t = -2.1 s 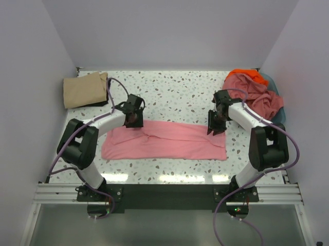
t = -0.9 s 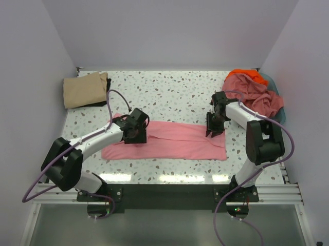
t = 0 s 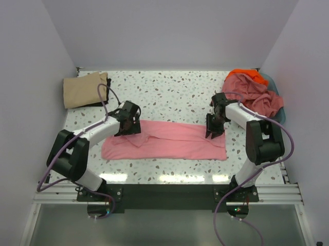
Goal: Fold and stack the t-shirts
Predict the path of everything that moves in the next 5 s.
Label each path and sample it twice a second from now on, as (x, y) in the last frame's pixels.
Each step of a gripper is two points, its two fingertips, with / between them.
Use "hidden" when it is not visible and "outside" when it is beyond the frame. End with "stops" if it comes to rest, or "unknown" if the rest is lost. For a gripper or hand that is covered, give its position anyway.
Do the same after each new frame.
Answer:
robot's left gripper: (121, 134)/(136, 132) (119, 143)/(134, 141) (117, 135)/(132, 131) (111, 131)/(125, 127) (113, 133)/(126, 128) (113, 132)/(126, 128) (112, 132)/(126, 128) (112, 132)/(126, 128) (111, 132)/(125, 128) (108, 124)/(122, 120) (109, 130)/(121, 127)
robot's right gripper: (206, 137)/(211, 137) (206, 138)/(211, 139) (195, 135)/(200, 135) (153, 142)/(158, 140) (139, 146)/(144, 144) (138, 147)/(142, 145) (140, 146)/(140, 146) (143, 147)/(143, 147) (146, 146)/(148, 145) (168, 125)/(176, 124) (193, 123)/(201, 123)

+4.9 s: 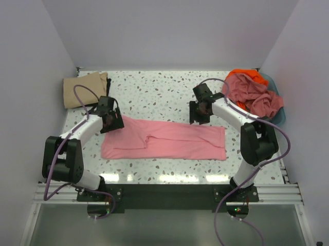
robot's left gripper: (109, 131)/(121, 127) (111, 120)/(123, 116) (112, 114)/(123, 111) (112, 114)/(122, 111) (113, 115)/(123, 112) (114, 115)/(120, 113) (114, 114)/(117, 113) (115, 114)/(115, 114) (112, 115)/(112, 115) (109, 115)/(118, 112) (111, 111)/(126, 107)
robot's right gripper: (191, 123)/(199, 123) (203, 122)/(211, 124) (214, 121)/(222, 123) (219, 124)/(227, 127) (219, 127)/(224, 129) (220, 127)/(224, 128) (221, 127)/(223, 128) (222, 127)/(222, 127) (224, 123)/(224, 123) (222, 120)/(228, 121) (220, 111)/(232, 115)

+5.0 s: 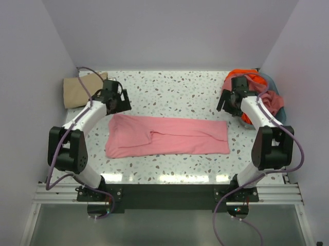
pink t-shirt: (167, 136) (167, 136) (168, 131) (172, 125) (173, 122) (173, 122) (174, 122) (171, 120) (166, 119) stops
robot's left gripper: (113, 113)/(128, 109) (122, 137)/(137, 134) (126, 121)/(141, 119) (134, 100)/(148, 99) (145, 86)/(158, 85) (145, 85)/(159, 84) (142, 97)/(156, 96) (148, 91)/(162, 90) (157, 87)/(169, 87) (156, 84)/(168, 84) (137, 108)/(151, 109)
robot's right gripper: (219, 111)/(232, 115) (201, 124)/(213, 127) (202, 128)/(214, 130) (202, 139)/(214, 141) (189, 148)/(201, 149) (184, 140)/(198, 140) (186, 150)/(199, 149) (177, 153)/(190, 151) (161, 156)/(173, 154) (165, 154)/(178, 150) (177, 160)/(186, 158)

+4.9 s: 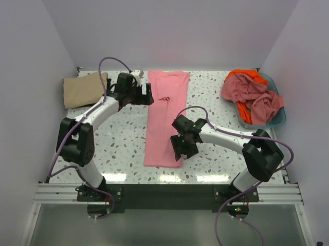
pink t-shirt: (166, 119) (166, 119) (166, 119) (166, 119) (166, 119) (166, 119) (166, 119) (166, 119) (166, 119) (167, 116) (167, 109)
robot's left gripper: (139, 101)/(153, 101) (137, 129)/(152, 130) (137, 133)/(152, 134) (132, 142)/(148, 143) (133, 154)/(146, 155) (135, 159)/(147, 160) (137, 161)/(148, 162) (143, 162)/(149, 162) (147, 165)/(147, 165) (150, 154)/(150, 154) (149, 136)/(149, 136)
robot's right gripper: (176, 160)/(187, 158) (177, 162)/(185, 161) (182, 165)/(189, 164) (183, 164)/(191, 163) (178, 165)/(184, 164) (180, 167)/(183, 167) (180, 168)/(181, 168) (180, 168)/(181, 168) (182, 168)/(182, 168) (180, 157)/(180, 157) (182, 135)/(182, 135)

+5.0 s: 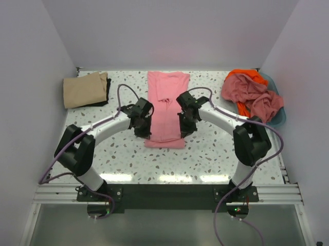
pink t-shirt: (167, 110) (167, 105) (167, 103) stops
robot's left gripper: (149, 138)/(149, 138) (152, 118)/(152, 118) (152, 110)/(152, 110) (151, 106)/(151, 106) (141, 99)/(154, 97) (139, 117)/(153, 116) (136, 124)/(148, 123) (138, 125)/(148, 124) (140, 127)/(149, 127) stops
robot's right gripper: (182, 137)/(182, 137) (181, 120)/(181, 120) (183, 111)/(184, 111) (182, 108)/(183, 108) (176, 99)/(188, 100) (180, 107)/(192, 109) (179, 125)/(190, 127) (180, 129)/(188, 130) (181, 130)/(187, 130) stops

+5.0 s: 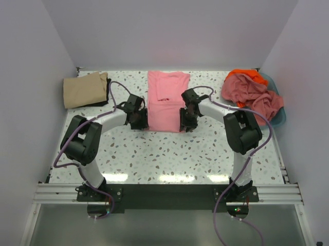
pink t-shirt: (167, 101) (167, 101) (167, 101) (168, 110) (171, 122) (172, 119) (173, 116) (173, 114) (173, 113) (172, 111) (172, 111)
robot's left gripper: (141, 128)/(149, 128) (144, 129)/(149, 128) (147, 129)/(147, 129) (149, 139)/(149, 139) (151, 147)/(151, 147) (156, 134)/(156, 134) (155, 117)/(155, 117) (156, 108)/(156, 108) (155, 104)/(155, 104) (150, 94)/(161, 92) (142, 95)/(156, 93)
robot's right gripper: (180, 131)/(186, 131) (180, 132)/(184, 132) (182, 133)/(182, 133) (188, 142)/(188, 142) (192, 149)/(192, 149) (192, 133)/(192, 133) (192, 111)/(192, 111) (190, 101)/(190, 101) (189, 99)/(189, 99) (184, 90)/(195, 92) (187, 89)/(201, 92)

